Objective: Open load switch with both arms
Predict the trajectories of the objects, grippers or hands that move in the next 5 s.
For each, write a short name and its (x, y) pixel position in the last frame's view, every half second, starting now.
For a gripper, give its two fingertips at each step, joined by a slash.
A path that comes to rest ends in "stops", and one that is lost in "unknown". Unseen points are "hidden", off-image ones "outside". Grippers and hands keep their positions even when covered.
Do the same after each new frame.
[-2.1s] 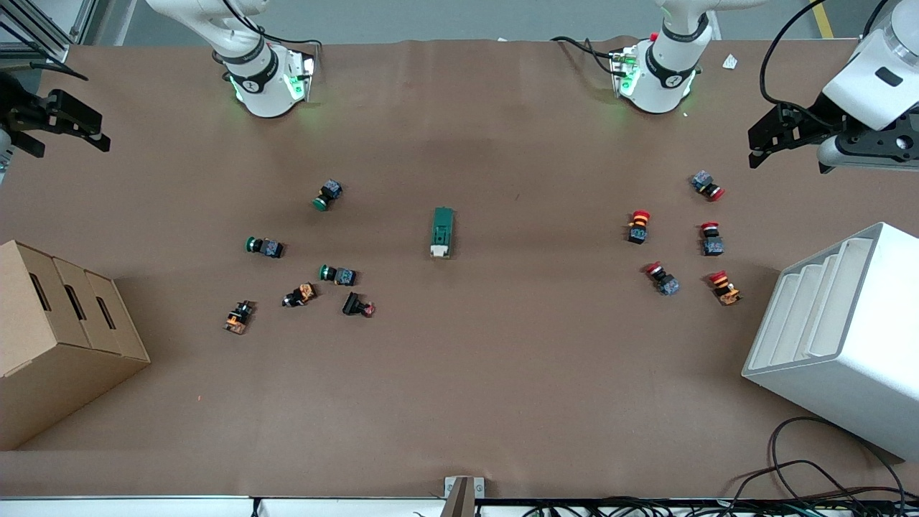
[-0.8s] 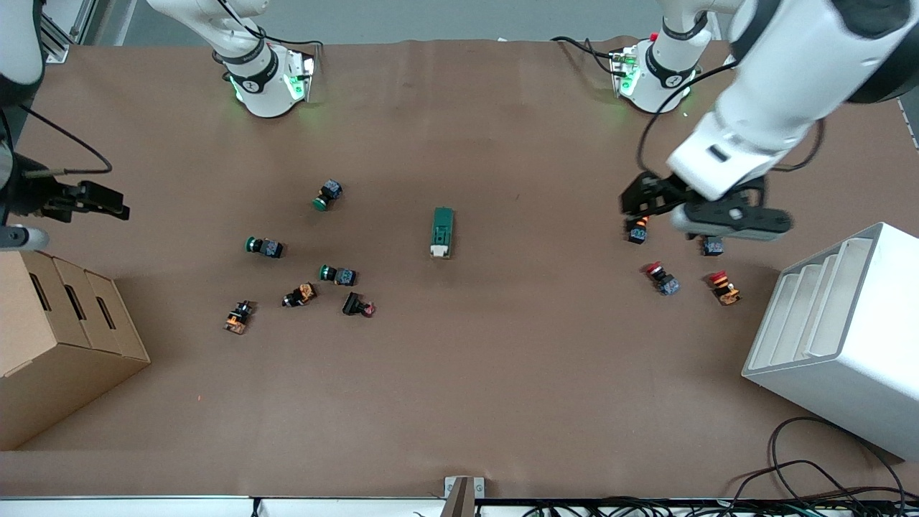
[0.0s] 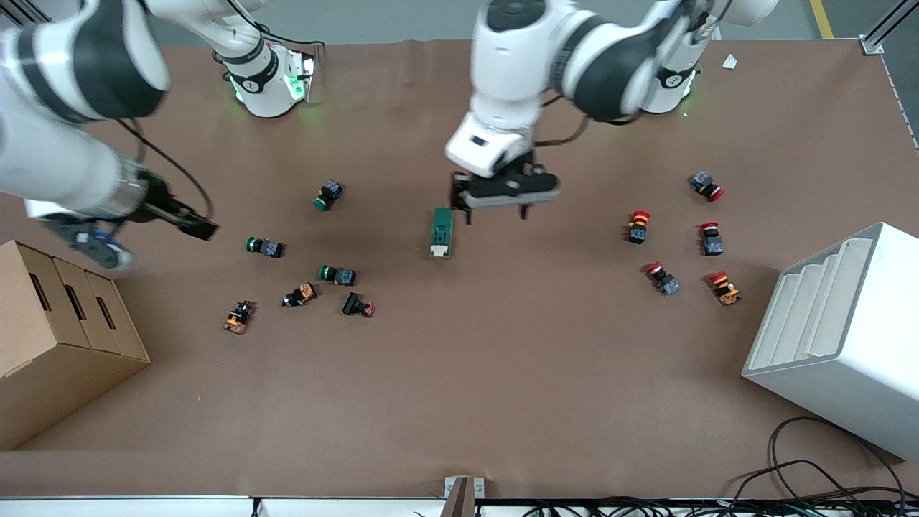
robot's left gripper: (467, 221)/(517, 216) (421, 211)/(464, 201) (407, 203)/(447, 198) (411, 206)/(448, 203) (422, 209)/(458, 207) (429, 215)/(463, 213) (430, 218)/(465, 217) stops
robot's right gripper: (173, 202)/(214, 229) (276, 219)/(302, 258) (335, 256)/(352, 297) (389, 258)/(398, 297) (421, 244)/(423, 283) (436, 228)/(440, 264) (434, 207)/(439, 243) (433, 185)/(440, 221) stops

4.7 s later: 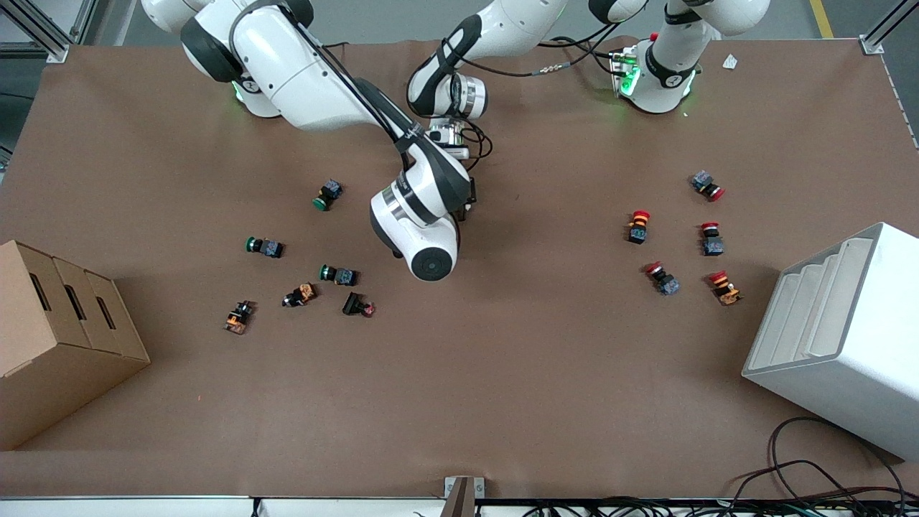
robot's left gripper: (429, 221)/(463, 221) (428, 221)/(462, 221) (428, 221)/(462, 221) (427, 221)/(461, 220) (426, 222)/(460, 221) (415, 220)/(451, 217) (403, 226)/(441, 221) (403, 243)/(449, 236) (449, 261)/(502, 256) (524, 261)/(580, 259) (679, 213)/(739, 212)
robot's right gripper: (432, 183)/(438, 217) (442, 186)/(449, 221) (438, 192)/(445, 227) (436, 194)/(444, 228) (429, 216)/(438, 253) (361, 251)/(383, 289) (229, 274)/(269, 298) (96, 276)/(148, 281) (44, 246)/(102, 252) (26, 221)/(86, 227) (25, 206)/(87, 211)

